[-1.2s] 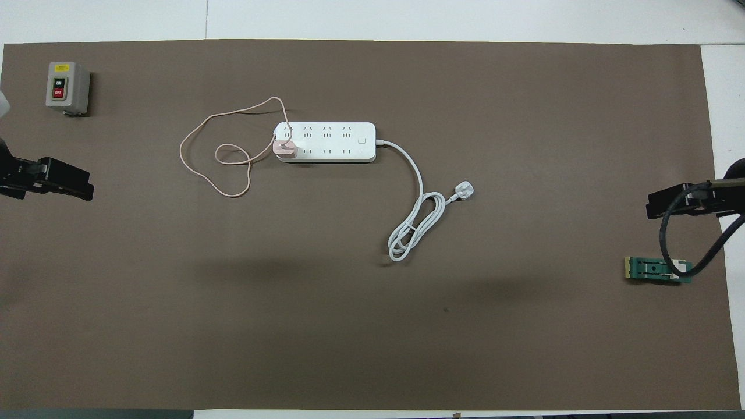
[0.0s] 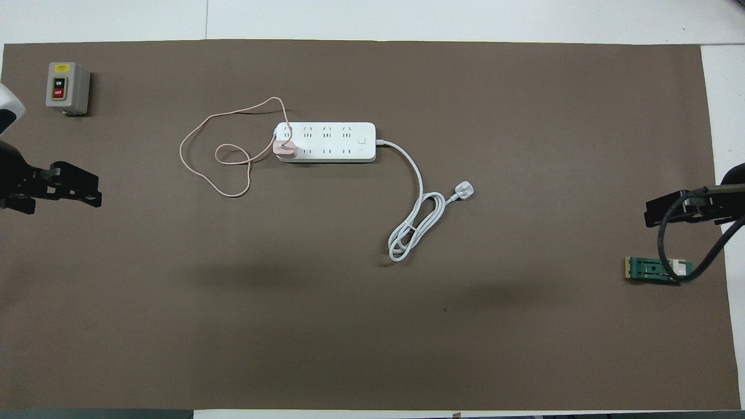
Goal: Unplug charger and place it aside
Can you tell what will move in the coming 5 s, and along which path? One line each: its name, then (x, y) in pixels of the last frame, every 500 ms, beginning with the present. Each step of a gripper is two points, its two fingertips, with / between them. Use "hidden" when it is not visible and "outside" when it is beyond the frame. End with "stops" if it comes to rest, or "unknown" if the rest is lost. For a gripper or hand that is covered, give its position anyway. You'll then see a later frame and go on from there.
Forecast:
robot's left gripper: (95, 200)/(32, 207) (135, 164)/(82, 190) (188, 116)/(158, 155) (227, 104)/(223, 147) (264, 123)/(265, 164) (273, 121)/(276, 162) (277, 129)/(279, 167) (283, 140)/(284, 158) stops
robot's right gripper: (714, 216)/(650, 219) (680, 208)/(618, 204) (577, 201)/(526, 181) (474, 201)/(440, 166) (401, 197)/(381, 157) (365, 185)/(354, 145) (353, 169)/(346, 130) (352, 162)/(346, 123) stops

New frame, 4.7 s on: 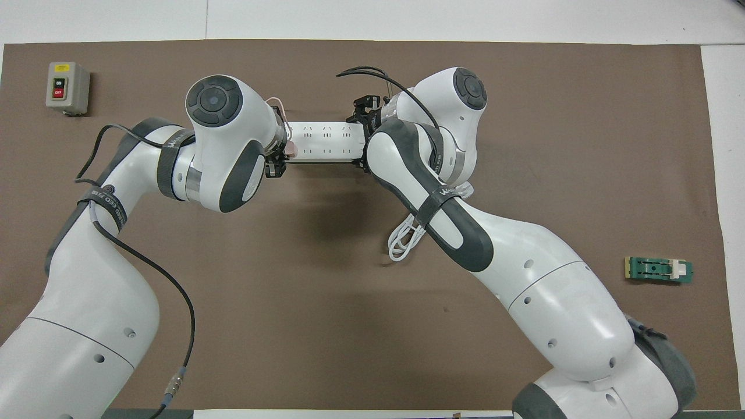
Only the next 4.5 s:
pink charger with cable: (285, 148) (277, 141) (173, 132) (30, 160) (50, 170) (97, 205) stops
robot's left gripper: (283, 143)/(284, 156) (274, 132)/(275, 146) (171, 125)/(169, 141) (31, 153)/(22, 169) (55, 160)/(44, 179) (57, 144)/(26, 189) (63, 173)/(10, 205) (77, 199)/(12, 210) (89, 193)/(26, 198) (95, 193)/(33, 197)
robot's right gripper: (355, 160)/(349, 122) (355, 159)/(349, 122) (355, 159)/(349, 122) (357, 147)/(350, 105) (401, 133)/(389, 86) (493, 135)/(463, 89) (587, 130)/(538, 101) (679, 112)/(616, 111) (741, 168)/(673, 170) (742, 191)/(675, 195)

